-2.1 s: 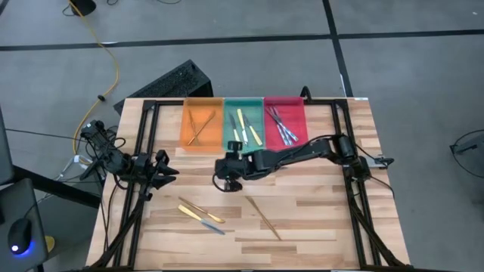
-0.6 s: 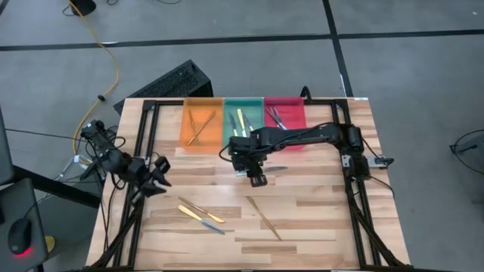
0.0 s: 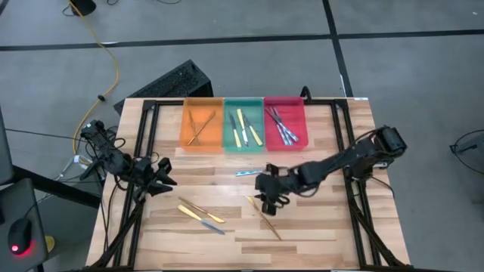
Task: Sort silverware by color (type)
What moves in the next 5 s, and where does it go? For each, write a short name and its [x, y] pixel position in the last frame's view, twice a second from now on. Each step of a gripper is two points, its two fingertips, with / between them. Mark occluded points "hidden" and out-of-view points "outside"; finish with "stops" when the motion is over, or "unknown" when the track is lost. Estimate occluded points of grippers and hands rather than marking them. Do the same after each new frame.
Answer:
gold knife: [262, 217] [262, 217] [262, 217] [262, 217] [263, 217] [263, 216] [264, 215] [264, 212] [262, 207] [256, 197] [247, 182]
robot's left gripper: [176, 185]/[173, 189] [178, 179]/[176, 183] [181, 170]/[180, 174] stops
robot's right gripper: [254, 197]/[255, 189] [257, 194]/[261, 187] [263, 214]/[266, 207] [266, 220]/[270, 213] [265, 221]/[268, 214] [267, 219]/[271, 212] [269, 217]/[273, 211] [271, 215]/[272, 213] [270, 214]/[271, 213] [264, 209]/[265, 208] [249, 187]/[250, 185]

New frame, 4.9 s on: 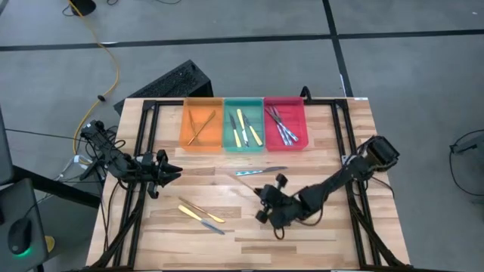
gold knife: [251, 189] [230, 156] [220, 137] [213, 121] [198, 119] [195, 119] [201, 122] stops
robot's right gripper: [255, 191]/[256, 190] [233, 161]/[234, 159] [227, 137]/[228, 136] [218, 126]/[219, 125] [194, 123]/[195, 122] [197, 121]/[198, 120] [202, 121]/[203, 120] [202, 124]/[203, 123] [208, 126]/[209, 125] stops

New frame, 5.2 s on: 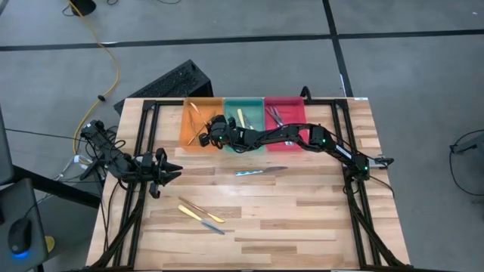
robot's right gripper: [206, 126]/[208, 125] [205, 127]/[208, 125] [199, 121]/[203, 118] [189, 127]/[193, 122] [186, 155]/[189, 148] [197, 188]/[197, 180] [212, 199]/[212, 191] [236, 190]/[235, 183] [251, 180]/[251, 174] [244, 177]/[245, 171] [249, 174]/[250, 168]

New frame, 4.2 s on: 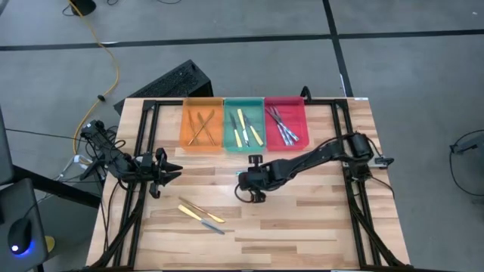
knife with blue patterned handle: [261, 171] [261, 171] [261, 171] [261, 171] [259, 171] [254, 154] [260, 130] [280, 116] [289, 117] stops
robot's right gripper: [248, 182]/[248, 176] [249, 176]/[250, 170] [250, 175]/[250, 169] [251, 175]/[251, 171] [251, 175]/[252, 174] [239, 169]/[240, 168] [251, 121]/[252, 120] [277, 107]/[278, 106] [282, 112]/[283, 112] stops

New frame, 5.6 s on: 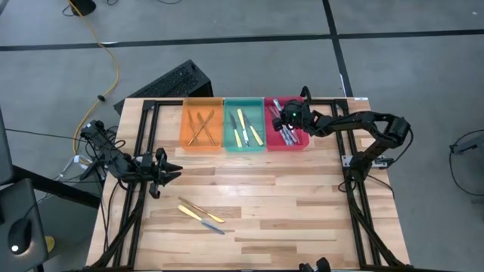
robot's right gripper: [279, 112]/[281, 111] [277, 113]/[282, 110] [270, 105]/[277, 101] [245, 107]/[249, 101] [231, 165]/[231, 156] [240, 213]/[238, 202] [259, 247]/[253, 234] [223, 225]/[223, 213] [193, 226]/[195, 215] [191, 208]/[193, 198] [198, 211]/[200, 202]

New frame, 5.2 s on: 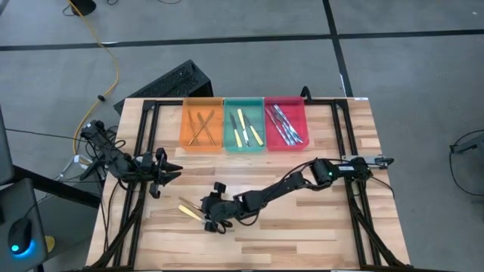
gold knife: [203, 211] [203, 211] [203, 211] [203, 207] [202, 208] [202, 208] [202, 207] [202, 203] [202, 198] stops
robot's right gripper: [198, 210]/[201, 201] [198, 210]/[200, 201] [200, 210]/[202, 201] [201, 205]/[204, 196] [201, 203]/[204, 195] [200, 208]/[202, 199] [200, 208]/[203, 200] [202, 202]/[206, 194] [204, 199]/[206, 196] [204, 196]/[205, 196] [203, 200]/[204, 195]

